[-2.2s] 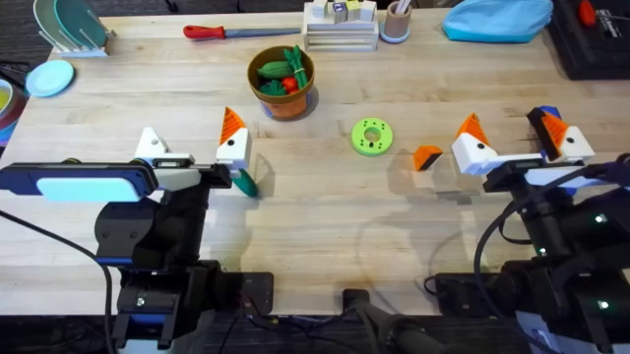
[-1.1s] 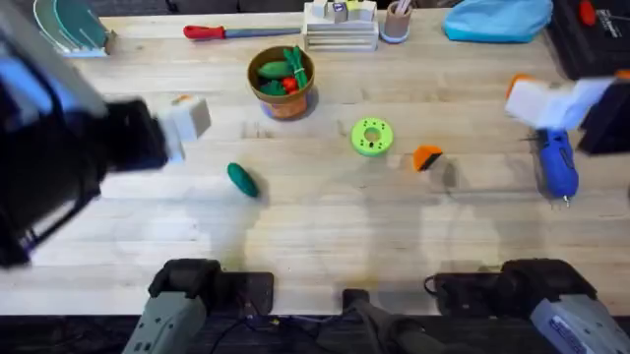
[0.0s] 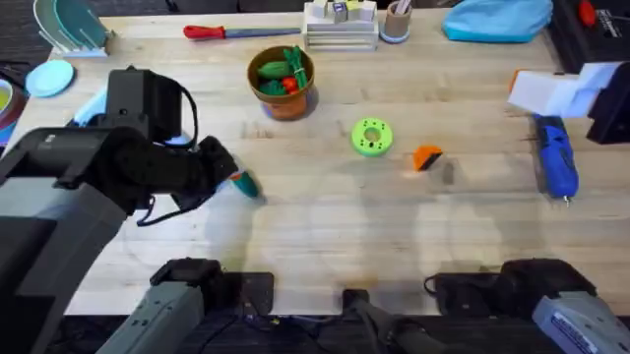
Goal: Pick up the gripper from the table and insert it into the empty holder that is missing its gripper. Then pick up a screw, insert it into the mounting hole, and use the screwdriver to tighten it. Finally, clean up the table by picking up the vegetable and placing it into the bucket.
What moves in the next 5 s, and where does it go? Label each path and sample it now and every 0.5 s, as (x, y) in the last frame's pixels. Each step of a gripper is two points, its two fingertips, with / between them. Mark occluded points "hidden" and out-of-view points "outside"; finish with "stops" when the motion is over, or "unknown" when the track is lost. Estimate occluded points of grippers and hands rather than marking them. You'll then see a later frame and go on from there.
left gripper: (222, 165)/(239, 177) (276, 71)/(302, 59) (245, 39)/(304, 35) (182, 25)/(297, 46) (174, 66)/(294, 99) (201, 94)/(302, 125) (228, 123)/(310, 150) (228, 123)/(310, 150) (228, 123)/(310, 150) (228, 123)/(310, 150) (242, 127)/(320, 164)
right gripper: (516, 72)/(571, 79) (516, 73)/(571, 80) (516, 73)/(571, 80) (516, 73)/(571, 80) (516, 73)/(571, 80) (516, 73)/(571, 80) (516, 73)/(571, 80) (507, 81)/(558, 88) (497, 88)/(545, 95) (488, 96)/(532, 103) (435, 145)/(461, 140)

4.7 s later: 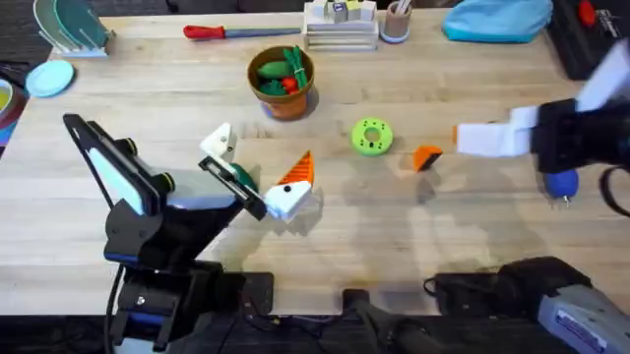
orange gripper finger with black pad: (426, 157) (426, 157) (426, 157) (426, 157) (424, 157) (372, 93) (311, 120) (282, 149) (272, 150) (260, 149) (254, 148)
left gripper: (228, 123)/(310, 150) (251, 130)/(326, 173) (262, 135)/(332, 187) (262, 135)/(332, 187) (262, 135)/(332, 187) (262, 135)/(332, 187) (262, 135)/(332, 187) (261, 135)/(331, 186) (257, 134)/(328, 181) (252, 133)/(324, 175) (248, 131)/(322, 171)
right gripper: (454, 132)/(484, 132) (422, 154)/(445, 146) (413, 167)/(437, 150) (415, 167)/(438, 152) (422, 160)/(431, 155) (372, 88)/(380, 96) (316, 110)/(330, 121) (293, 135)/(303, 148) (283, 135)/(292, 149) (264, 134)/(273, 147) (254, 133)/(265, 146)

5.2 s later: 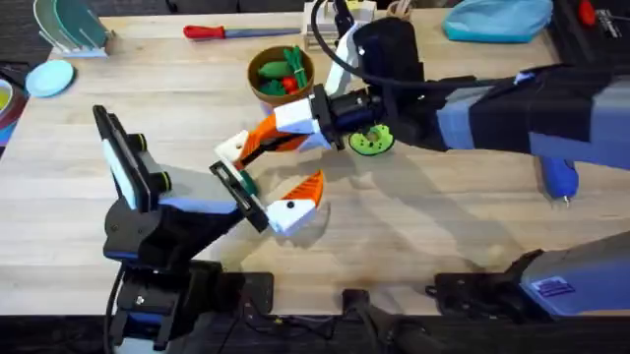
left gripper: (247, 131)/(322, 169) (246, 130)/(321, 167) (287, 140)/(326, 175) stops
right gripper: (253, 132)/(264, 146) (252, 131)/(263, 146) (250, 129)/(273, 148) (260, 131)/(282, 150) (268, 133)/(287, 150) (272, 136)/(281, 147) (267, 136)/(278, 147) (262, 136)/(275, 147) (261, 126)/(279, 140) (286, 91)/(308, 109) (321, 85)/(339, 97)

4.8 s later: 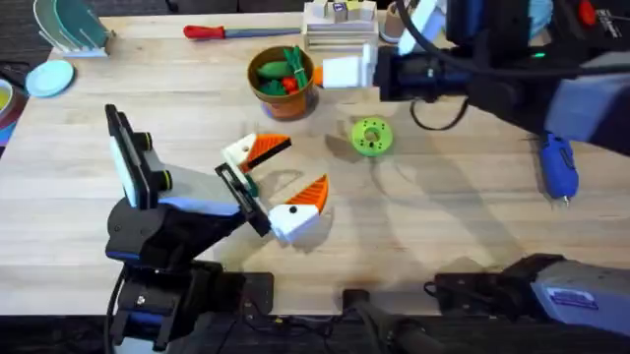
right gripper: (314, 76)/(333, 90) (331, 100)/(348, 107) (347, 124)/(364, 123) (364, 148)/(380, 140) (365, 148)/(379, 140) (365, 147)/(379, 139) (365, 147)/(379, 139) (365, 148)/(379, 140) (366, 148)/(377, 141) (369, 147)/(375, 143) (366, 132)/(371, 129)

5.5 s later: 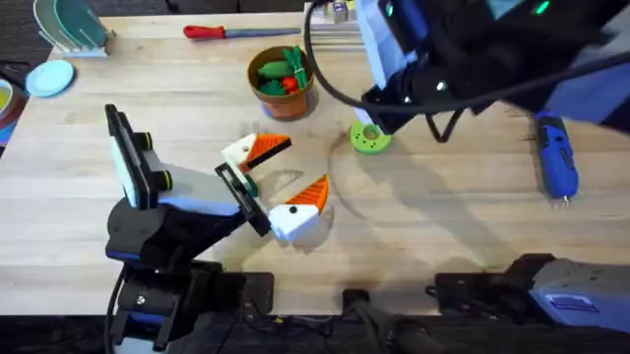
left gripper: (290, 141)/(327, 174) (292, 142)/(328, 177) (299, 148)/(332, 189) stops
right gripper: (362, 116)/(368, 112) (290, 124)/(296, 120) (251, 154)/(257, 150) (250, 153)/(256, 149) (249, 153)/(255, 149) (251, 154)/(257, 150) (252, 154)/(258, 150) (252, 154)/(258, 150) (251, 155)/(257, 151) (251, 155)/(257, 151) (248, 159)/(260, 148)

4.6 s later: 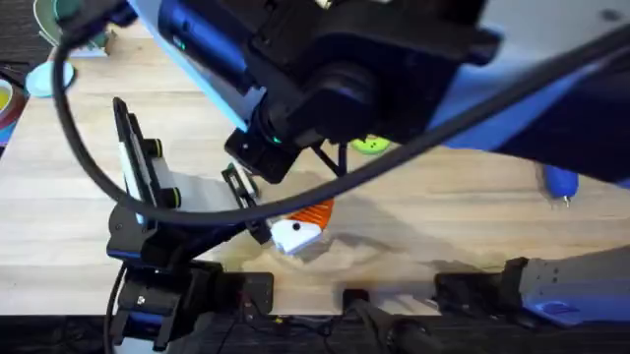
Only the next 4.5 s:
orange gripper finger with black pad: hidden hidden (274, 155) (274, 156) (279, 163) (289, 176) stops
small black screw: hidden hidden hidden (256, 153) (260, 161) (268, 177) stops
left gripper: (301, 149)/(334, 193) (301, 149)/(334, 193) (302, 150)/(334, 194) (303, 151)/(333, 193) (308, 157)/(327, 184) (317, 168)/(318, 171) stops
right gripper: (251, 155)/(257, 151) (247, 159)/(261, 148) (247, 156)/(268, 131) (366, 127)/(409, 99) (410, 201)/(447, 151) (423, 187)/(457, 144) (507, 98)/(531, 86) (535, 115)/(552, 107) (525, 140)/(552, 129) (525, 139)/(551, 128)

